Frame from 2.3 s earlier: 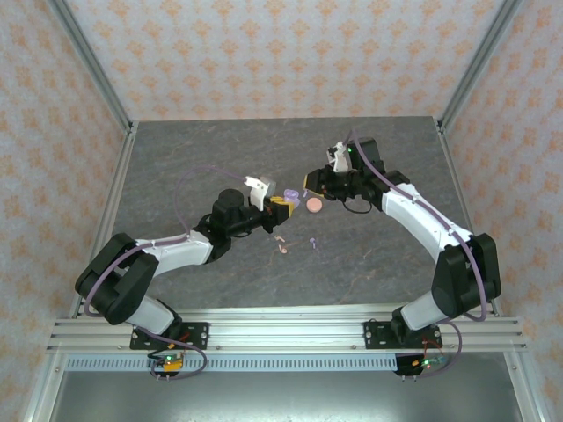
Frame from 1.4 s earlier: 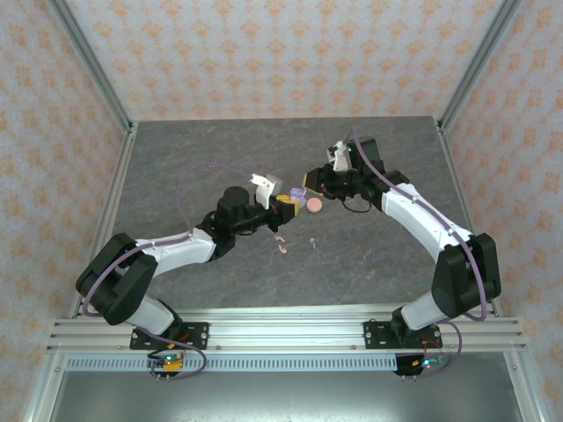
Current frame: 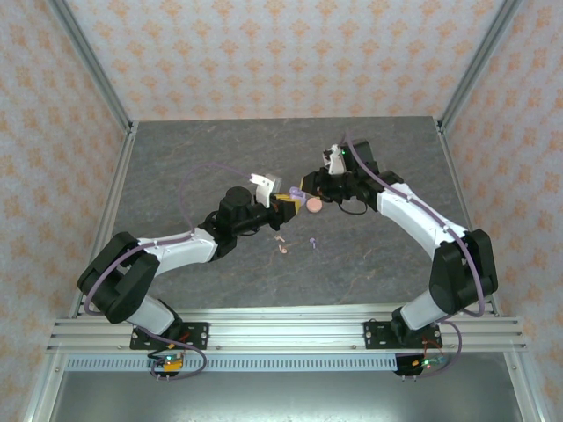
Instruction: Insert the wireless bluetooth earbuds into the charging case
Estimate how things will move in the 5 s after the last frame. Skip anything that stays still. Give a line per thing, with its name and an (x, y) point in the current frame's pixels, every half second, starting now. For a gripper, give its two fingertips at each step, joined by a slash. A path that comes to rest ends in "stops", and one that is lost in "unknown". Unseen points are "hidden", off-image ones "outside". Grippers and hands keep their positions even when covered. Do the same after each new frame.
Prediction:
purple charging case: (297, 196) (291, 198) (284, 200) (277, 202) (276, 204) (276, 204) (276, 204) (277, 205) (279, 209) (281, 213) (285, 216)
purple earbud: (301, 193) (314, 205) (328, 217) (341, 229) (340, 234) (341, 233) (342, 233) (339, 231) (331, 226) (323, 222) (316, 215)
robot's left gripper: (295, 200)/(298, 202) (294, 201)/(297, 203) (280, 203)/(284, 205) (275, 206)/(280, 208) (275, 208)/(279, 210) (275, 208)/(279, 210) (275, 208)/(279, 210) (275, 208)/(279, 210) (275, 208)/(279, 210) (279, 211)/(283, 213) (285, 219)/(288, 220)
robot's right gripper: (300, 188)/(305, 190) (304, 185)/(307, 187) (328, 197)/(332, 199) (341, 224)/(346, 225) (338, 228)/(347, 229) (339, 229)/(348, 231) (339, 230)/(348, 231) (339, 230)/(346, 231) (341, 230)/(346, 231) (328, 225)/(333, 227) (315, 208)/(319, 210)

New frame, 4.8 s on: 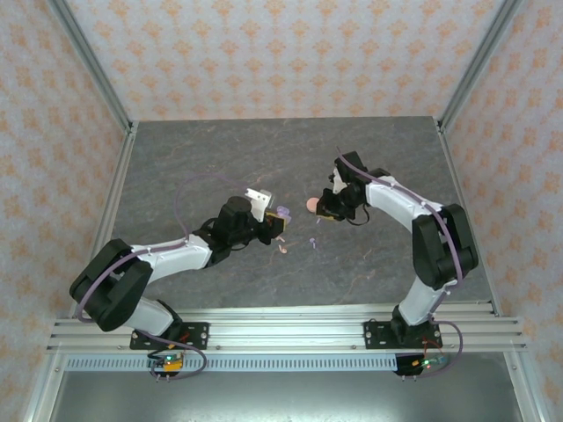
purple charging case: (282, 215) (290, 217) (296, 216) (299, 211) (299, 207) (299, 207) (297, 207) (288, 207) (278, 206) (268, 206) (267, 206)
purple earbud: (318, 219) (312, 210) (307, 203) (305, 204) (304, 204) (303, 207) (300, 209) (292, 209) (282, 208) (272, 207) (270, 208)
robot's left gripper: (281, 219)/(285, 220) (289, 222)/(292, 224) (294, 220)/(297, 222) (297, 214)/(300, 216) (298, 212)/(301, 214) (297, 211)/(301, 212) (296, 211)/(299, 212) (284, 210)/(288, 212) (274, 211)/(277, 213) (266, 210)/(269, 213) (264, 211)/(267, 213)
robot's right gripper: (319, 214)/(323, 216) (311, 200)/(315, 202) (307, 197)/(311, 199) (306, 198)/(310, 200) (305, 199)/(309, 201) (303, 201)/(308, 203) (301, 202)/(313, 206) (318, 203)/(332, 206) (311, 226)/(324, 227) (310, 237)/(321, 237) (308, 237)/(319, 237)

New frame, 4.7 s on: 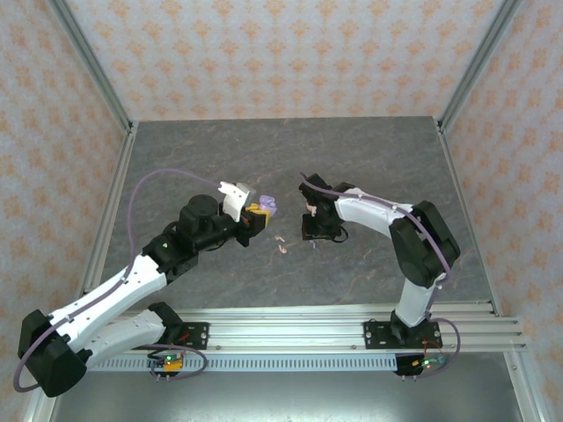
purple charging case: (267, 206) (267, 207) (266, 206) (266, 206) (266, 206) (266, 206) (266, 206) (267, 207) (271, 213) (278, 220) (284, 227)
purple earbud: (271, 207) (270, 208) (270, 208) (269, 207) (269, 207) (269, 207) (269, 207) (270, 209) (275, 214) (281, 221) (288, 229)
purple earbud: (313, 242) (313, 242) (313, 242) (314, 243) (317, 238) (317, 238) (317, 238) (316, 239) (313, 234) (309, 226) (304, 217)
robot's left gripper: (264, 210)/(268, 212) (264, 211)/(267, 213) (264, 211)/(267, 213) (263, 210)/(267, 213) (263, 210)/(267, 213) (263, 210)/(267, 212) (263, 210)/(267, 212) (263, 210)/(267, 212) (267, 220)/(271, 222) (274, 229)/(277, 231) (282, 230)/(285, 232)
robot's right gripper: (309, 237)/(319, 237) (308, 237)/(318, 236) (306, 239)/(315, 239) (310, 240)/(316, 239) (312, 236)/(317, 234) (311, 237)/(320, 234) (311, 236)/(319, 235) (312, 236)/(318, 235) (313, 236)/(319, 235) (311, 225)/(316, 225) (302, 211)/(307, 211)

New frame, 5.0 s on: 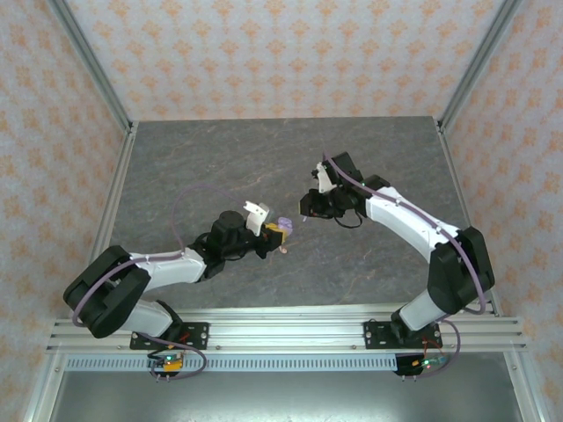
purple charging case: (284, 227) (288, 225) (291, 221) (293, 220) (295, 220) (295, 220) (295, 220) (296, 218) (296, 218) (294, 216) (292, 214)
purple earbud: (288, 229) (292, 227) (294, 223) (296, 222) (298, 222) (298, 222) (298, 222) (299, 220) (299, 220) (297, 218) (296, 215)
purple earbud: (304, 217) (297, 217) (293, 216) (294, 215) (295, 215) (296, 214) (295, 216) (294, 217) (294, 217) (293, 215) (291, 212)
robot's left gripper: (282, 230)/(285, 232) (286, 230)/(289, 232) (289, 225)/(292, 227) (290, 223)/(293, 225) (292, 223)/(295, 225) (293, 223)/(296, 224) (293, 223)/(296, 224) (293, 220)/(296, 222) stops
robot's right gripper: (302, 211)/(307, 211) (294, 210)/(299, 210) (291, 208)/(296, 209) (292, 207)/(297, 207) (292, 206)/(297, 206) (293, 205)/(298, 205) (294, 208)/(299, 209) (292, 210)/(298, 210) (290, 210)/(301, 211) (298, 203)/(310, 204) (301, 204)/(307, 205)

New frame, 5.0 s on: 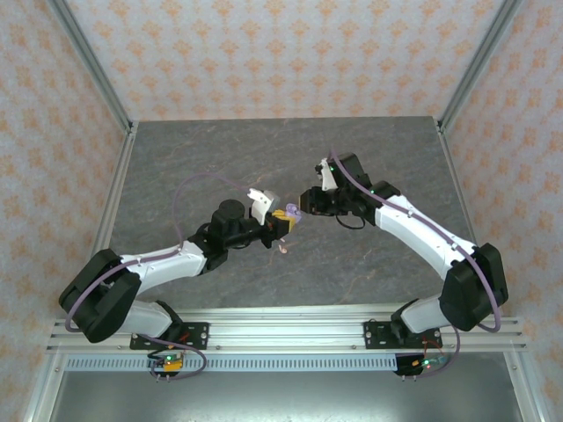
purple charging case: (292, 214) (293, 215) (293, 218) (294, 222) (296, 225) (298, 228) (298, 227) (295, 226) (293, 219) (289, 200) hidden
purple earbud: (296, 215) (296, 217) (296, 220) (298, 224) (300, 227) (302, 229) (301, 229) (299, 228) hidden hidden hidden
purple earbud: (291, 212) (292, 214) (292, 216) (293, 220) (294, 224) (296, 226) (296, 226) (294, 224) hidden hidden hidden
robot's left gripper: (290, 217)/(293, 220) (291, 219)/(294, 222) (291, 222)/(294, 225) (290, 223)/(293, 226) (293, 230)/(294, 234) (295, 231)/(297, 234) (295, 229)/(297, 232) (291, 226)/(293, 229) (289, 224)/(292, 227) (285, 197)/(289, 198) (296, 184)/(300, 184)
robot's right gripper: (301, 204)/(307, 205) (300, 208)/(306, 209) (297, 210)/(305, 210) (311, 201)/(319, 202) (307, 214)/(308, 214) (301, 216)/(302, 216) (299, 214)/(300, 214) (299, 213)/(300, 214) (300, 214)/(303, 215) (329, 206)/(336, 208) (336, 217)/(344, 218)

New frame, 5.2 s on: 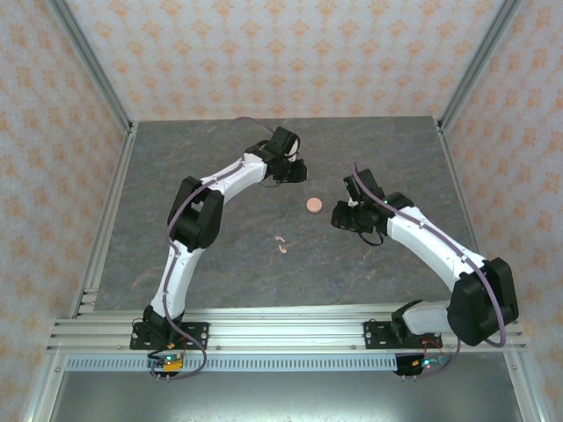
robot's left gripper: (299, 177)/(303, 176) (297, 171)/(300, 171) (292, 172)/(300, 171) (282, 167)/(296, 166) (265, 189)/(277, 188) (277, 205)/(286, 204) (281, 211)/(289, 210) (283, 216)/(290, 214) (284, 215)/(292, 213) (293, 206)/(300, 203) (296, 205)/(304, 202)
robot's right gripper: (337, 219)/(345, 221) (336, 221)/(345, 223) (336, 222)/(346, 224) (330, 223)/(346, 225) (325, 203)/(334, 204) (323, 193)/(326, 194) (323, 195)/(326, 196) (321, 201)/(324, 202) (321, 205)/(324, 205) (325, 202)/(331, 204) (316, 200)/(323, 203)

